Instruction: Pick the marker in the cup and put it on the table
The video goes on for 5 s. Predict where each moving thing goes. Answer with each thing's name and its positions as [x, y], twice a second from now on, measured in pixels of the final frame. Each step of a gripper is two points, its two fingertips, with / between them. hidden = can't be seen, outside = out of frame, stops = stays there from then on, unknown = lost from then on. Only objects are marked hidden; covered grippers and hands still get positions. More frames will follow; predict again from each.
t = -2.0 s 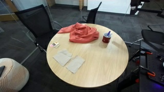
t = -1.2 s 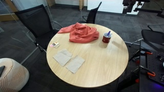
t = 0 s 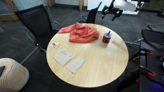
gripper: [112, 20]/[103, 19] [113, 21]/[103, 18] [115, 22]/[106, 18] [118, 24]/[109, 20] [117, 28]/[109, 25] [114, 30]/[108, 27] [112, 31]/[107, 29] [110, 32]/[106, 31] [109, 33]/[106, 32] [110, 34]/[106, 33] [110, 35]/[107, 34]

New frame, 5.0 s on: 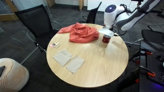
purple-capped marker: [107, 36] hidden hidden hidden hidden [107, 33] [107, 32] [106, 35] [104, 46] [104, 57] [105, 59]
gripper: [110, 35]/[107, 34] [109, 35]/[106, 34] [109, 35]/[106, 35] [109, 35]/[107, 35] [108, 35]/[106, 35] [108, 32]/[107, 31] [110, 26]/[108, 26] [107, 31]/[105, 31] [105, 43]/[103, 43] [104, 54]/[102, 54] [104, 54]/[99, 56]

